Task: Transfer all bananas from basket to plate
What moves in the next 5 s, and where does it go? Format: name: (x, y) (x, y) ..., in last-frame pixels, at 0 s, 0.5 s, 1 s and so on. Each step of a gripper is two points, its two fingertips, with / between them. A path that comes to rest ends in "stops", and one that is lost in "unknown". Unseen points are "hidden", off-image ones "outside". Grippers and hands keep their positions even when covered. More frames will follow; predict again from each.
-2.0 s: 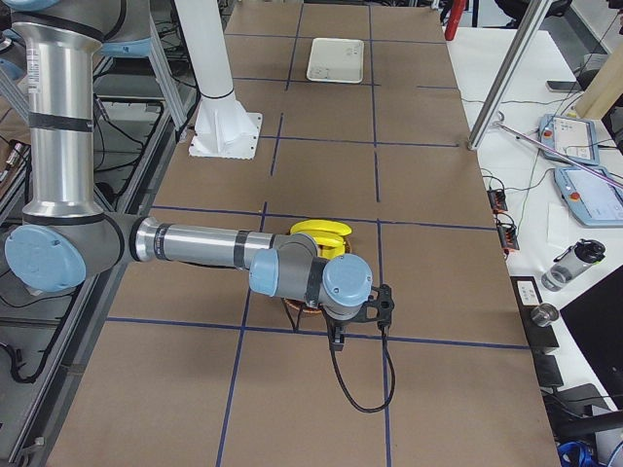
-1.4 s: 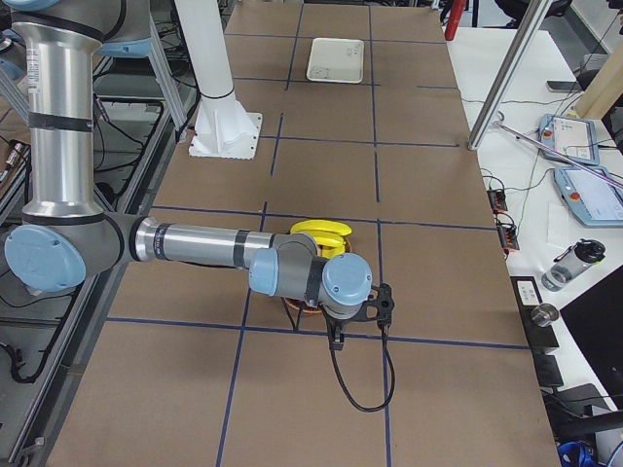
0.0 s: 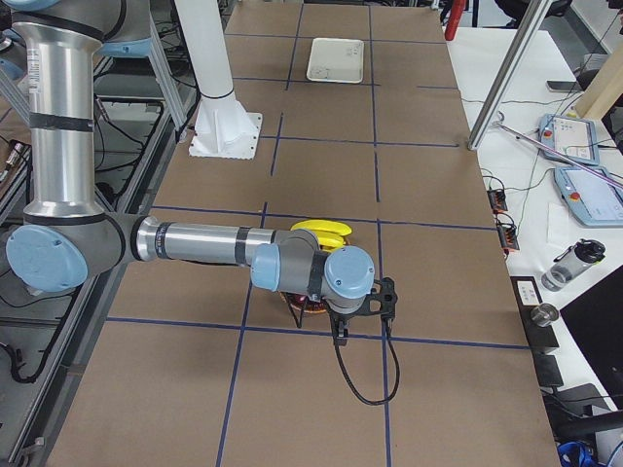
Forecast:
robot's right gripper: (340, 296)/(339, 332) (345, 282)/(345, 318) (346, 279)/(348, 315) (335, 269)/(337, 302) (318, 249)/(318, 279) (313, 243)/(312, 270) (309, 252)/(307, 279) (306, 259)/(303, 283) (304, 260)/(303, 282) (304, 264)/(303, 278) (305, 261)/(304, 274)

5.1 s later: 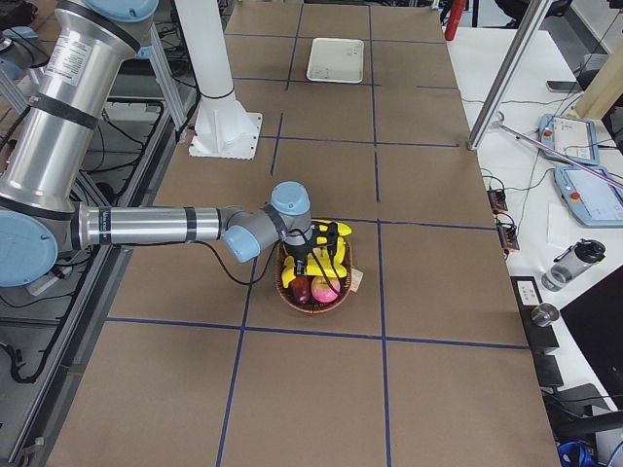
yellow banana: (311, 270) (321, 245) (330, 219) (337, 187) (343, 153) (349, 119) (343, 96) (335, 86) (330, 80) stops
robot's left gripper: outside outside outside outside (357, 4)/(359, 10) (363, 35)/(368, 37) (359, 60)/(368, 58) (347, 69)/(357, 63) (335, 78)/(344, 71) (328, 82)/(337, 76) (327, 80)/(331, 77)
robot's right gripper: (305, 261)/(304, 274) (306, 257)/(306, 271) (317, 210)/(317, 224) (340, 158)/(340, 171) (347, 118)/(347, 130) (342, 104)/(341, 116) (327, 88)/(327, 99) (318, 78)/(317, 89) (313, 70)/(313, 82) stops

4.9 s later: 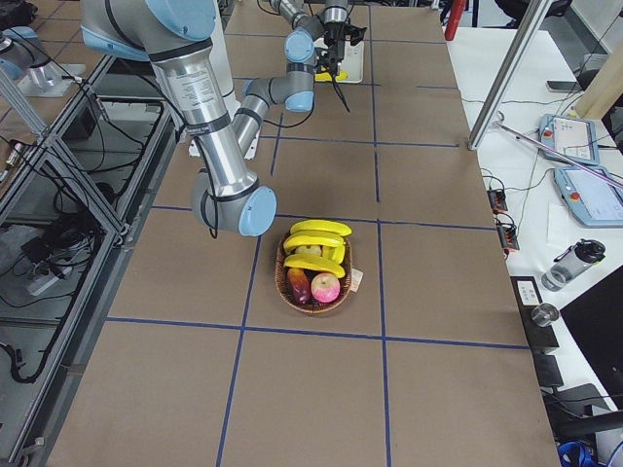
yellow banana: (328, 76) (332, 75) (336, 73) (338, 64) (339, 51) (340, 39) (339, 42) (338, 46) stops
robot's left gripper: (327, 81)/(332, 76) (327, 79)/(330, 77) (333, 79)/(337, 77) (350, 66)/(353, 66) (346, 43)/(348, 45) (343, 38)/(345, 41) (342, 36)/(345, 41) (343, 33)/(347, 40) (343, 35)/(347, 39) (347, 36)/(353, 39) (347, 37)/(354, 40)
robot's right gripper: (313, 68)/(312, 80) (313, 61)/(312, 84) (314, 57)/(312, 83) (325, 67)/(323, 93) (333, 81)/(330, 106) (334, 83)/(331, 109) (335, 85)/(331, 110) (337, 105)/(332, 130) (328, 157)/(324, 182) (316, 189)/(314, 213) (311, 202)/(309, 224)

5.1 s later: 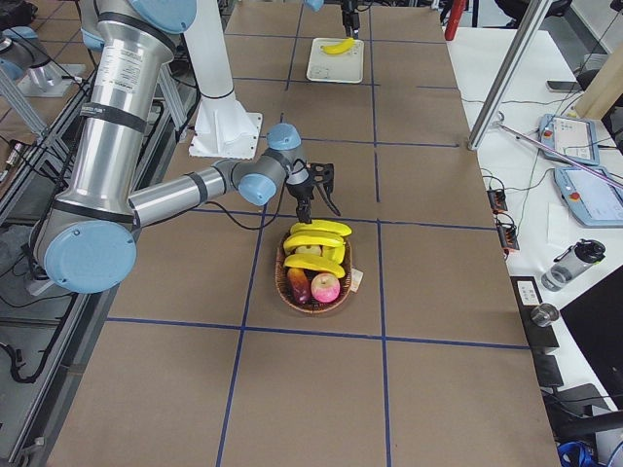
yellow banana: (321, 228) (320, 224) (319, 221) (318, 221) (320, 218) (323, 215) (329, 199) (338, 157) (340, 121) (331, 96) (325, 90)
brown wicker basket: (313, 270) (313, 270) (313, 270) (313, 270) (310, 263) (308, 260) stops
robot's left gripper: (347, 38)/(354, 40) (347, 38)/(353, 40) (347, 37)/(353, 40) (347, 37)/(353, 40) (346, 37)/(353, 40) (346, 37)/(353, 40) (346, 37)/(353, 40) (348, 38)/(354, 40) (352, 49)/(359, 48) (343, 62)/(350, 58) (333, 77)/(339, 70)
robot's right gripper: (311, 204)/(309, 225) (310, 210)/(308, 229) (309, 212)/(307, 230) (309, 215)/(307, 232) (309, 218)/(307, 233) (311, 220)/(309, 230) (316, 205)/(314, 216) (328, 164)/(327, 175) (327, 115)/(325, 126) (316, 91)/(314, 101) (310, 85)/(309, 94)

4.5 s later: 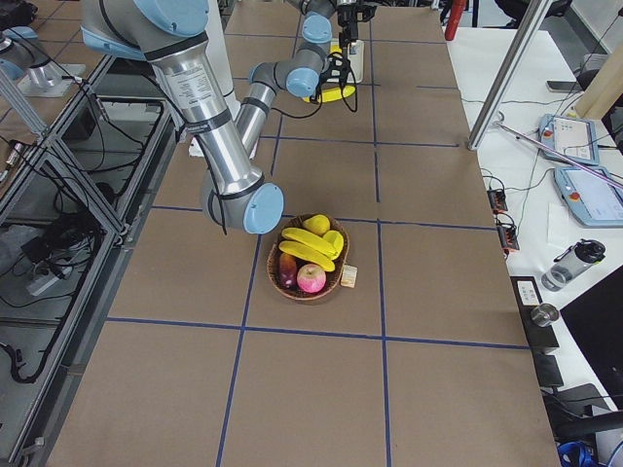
yellow banana: (331, 95) (325, 90) (321, 86) (321, 86) (322, 85) (323, 85) (328, 76) (335, 64) (340, 56) stops
robot's left gripper: (342, 63)/(349, 58) (332, 77)/(339, 70) (326, 85)/(333, 78) (322, 90)/(328, 83) (324, 91)/(327, 88) (328, 90)/(331, 87) (345, 77)/(350, 77) (343, 58)/(346, 59) (340, 57)/(342, 60) (343, 52)/(346, 55) (344, 50)/(347, 53)
robot's right gripper: (316, 91)/(314, 101) (310, 85)/(309, 94) (309, 84)/(307, 93) (308, 83)/(307, 93) (308, 81)/(306, 93) (308, 70)/(305, 93) (315, 73)/(312, 97) (327, 90)/(322, 113) (328, 96)/(323, 118) stops

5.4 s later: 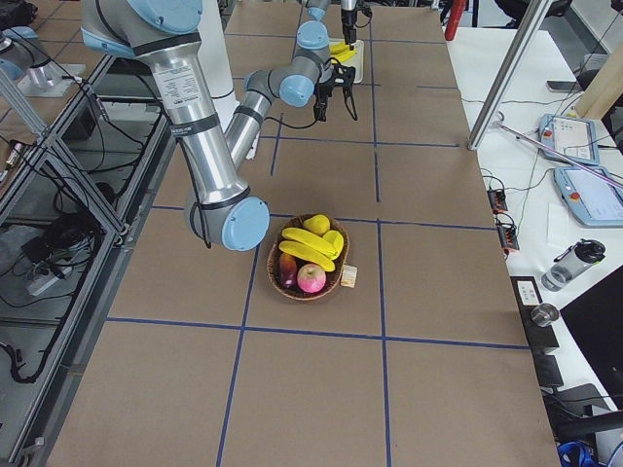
yellow banana: (310, 240) (310, 240) (310, 240) (310, 240) (310, 240) (310, 240) (310, 238) (317, 226) (335, 194) (339, 162) (331, 131)
robot's left gripper: (345, 44)/(350, 49) (349, 38)/(355, 40) (355, 39)/(363, 39) (356, 43)/(365, 43) (357, 43)/(366, 43) (357, 43)/(366, 42) (357, 43)/(365, 42) (356, 43)/(365, 42) (356, 44)/(365, 43) (354, 51)/(364, 50) (350, 59)/(360, 58)
robot's right gripper: (329, 99)/(323, 122) (317, 124)/(313, 146) (306, 165)/(299, 188) (312, 202)/(300, 224) (313, 218)/(300, 239) (308, 220)/(296, 240) (305, 227)/(297, 239) (307, 222)/(302, 231) (328, 181)/(325, 191) (333, 121)/(332, 131) (317, 90)/(317, 100)

